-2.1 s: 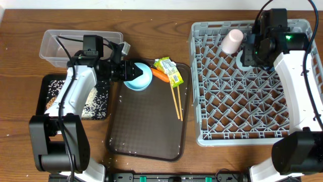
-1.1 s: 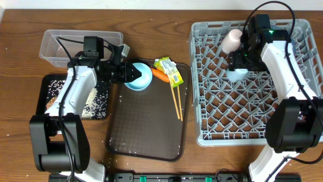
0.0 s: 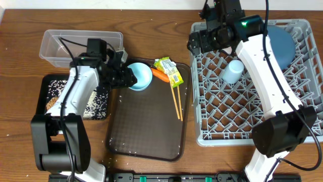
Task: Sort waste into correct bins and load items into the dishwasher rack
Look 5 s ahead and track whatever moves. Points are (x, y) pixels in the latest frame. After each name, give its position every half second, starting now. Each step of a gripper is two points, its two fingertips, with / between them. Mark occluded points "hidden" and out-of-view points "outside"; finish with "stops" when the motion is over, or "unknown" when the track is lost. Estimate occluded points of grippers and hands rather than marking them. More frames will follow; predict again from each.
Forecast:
light blue bowl: (138, 77) (138, 77) (135, 77) (133, 80) (133, 85) (143, 81) (161, 64) (205, 50) (242, 43) (256, 49) (267, 66)
robot's left gripper: (126, 81)/(136, 81) (114, 86)/(126, 84) (102, 78)/(116, 75) (100, 80)/(114, 77) (100, 80)/(114, 77) (99, 81)/(114, 78) (96, 82)/(117, 77) stops
robot's right gripper: (188, 45)/(212, 40) (152, 60)/(167, 55) (144, 77)/(150, 75) (147, 79)/(148, 79) (146, 85)/(146, 85) (152, 83)/(152, 83) (173, 60)/(173, 60) (223, 43)/(223, 43) (263, 31)/(263, 31) (281, 27)/(281, 27) (310, 59)/(310, 59)

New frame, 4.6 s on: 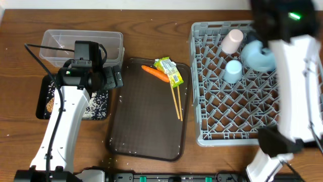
light blue bowl: (259, 56) (269, 69) (279, 81) (286, 89) stops
robot's left gripper: (94, 82)/(119, 77) (94, 82)/(119, 77) (94, 82)/(119, 77) (94, 82)/(119, 77) (94, 81)/(119, 75) (94, 81)/(119, 75) (94, 81)/(119, 75) (114, 63)/(138, 63) (152, 62)/(173, 67) (161, 65)/(171, 68) (166, 64)/(166, 64)
robot's right gripper: (298, 33)/(298, 33) (306, 60)/(306, 60) (286, 62)/(295, 64) (239, 43)/(259, 45) (184, 49)/(203, 45) (172, 69)/(188, 64) (166, 70)/(180, 65) (180, 41)/(199, 37) (243, 31)/(266, 34) stops

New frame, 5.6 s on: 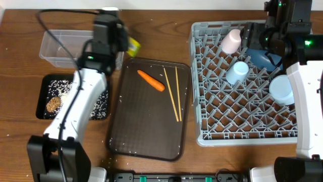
yellow-green wrapper: (126, 44) (95, 52) stops
orange carrot: (151, 81) (152, 79) (151, 81) (152, 80) (152, 81) (149, 84) (145, 86) (138, 85) (115, 88) (92, 90) (85, 95)
robot's left gripper: (110, 29)/(111, 29) (70, 42)/(92, 33) (101, 46)/(125, 43) (136, 81)/(157, 74) (143, 84)/(159, 76) (146, 89)/(155, 85) (139, 93)/(147, 92) (140, 93)/(144, 93) (119, 81)/(124, 80) (82, 90)/(86, 87) (82, 102)/(92, 95)
robot's right gripper: (242, 33)/(265, 36) (241, 35)/(264, 38) (241, 34)/(264, 37) (239, 40)/(261, 43) (238, 44)/(260, 47) stops

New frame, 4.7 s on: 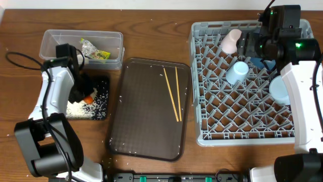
orange carrot: (83, 91) (87, 95) (91, 96) (94, 96) stops
robot's left gripper: (84, 97)/(88, 94) (80, 103)/(94, 93) (93, 83)/(112, 77) (148, 70)/(167, 72) (162, 78)/(180, 82) (161, 85)/(178, 89) (147, 85)/(164, 87) (119, 77)/(137, 74) (101, 72)/(118, 66) stops
robot's right gripper: (238, 43)/(261, 46) (238, 43)/(261, 46) (238, 40)/(261, 43) (236, 42)/(260, 45) (236, 42)/(260, 45) (236, 42)/(260, 45) (216, 42)/(238, 42) (169, 62)/(187, 58) (166, 79)/(173, 77) (168, 89)/(174, 86) (172, 87)/(172, 87)

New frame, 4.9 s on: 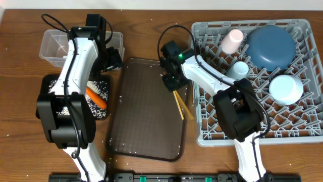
wooden chopstick: (175, 94) (175, 95) (172, 96) (168, 96) (167, 96) (167, 96) (167, 96) (167, 96) (169, 96) (176, 93) (190, 75)
wooden chopstick: (179, 97) (179, 97) (176, 82) (200, 65) (205, 64) (200, 71) stops
robot's right gripper: (172, 87)/(172, 87) (173, 88)/(173, 88) (171, 73)/(171, 73) (195, 53)/(195, 53) (201, 47)/(204, 48) (191, 50)/(201, 50) (167, 61)/(179, 57) (160, 86)/(167, 82) (164, 90)/(169, 87) (169, 88)/(169, 88) (171, 65)/(171, 65)

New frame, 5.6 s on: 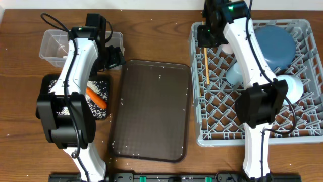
wooden chopstick: (206, 54) (204, 65) (203, 68) stops
robot's left gripper: (98, 72)/(120, 63) (98, 72)/(120, 63) (98, 72)/(120, 63) (98, 72)/(120, 63) (97, 72)/(120, 63) (97, 72)/(119, 64) (97, 72)/(119, 64) (97, 72)/(120, 64) (97, 72)/(120, 64) (99, 51)/(122, 45) (78, 62)/(106, 60)
robot's right gripper: (204, 45)/(204, 45) (192, 53)/(209, 53) (204, 42)/(233, 40) (235, 49)/(272, 47) (261, 44)/(297, 49) (249, 89)/(277, 94) (244, 101)/(270, 105) stops

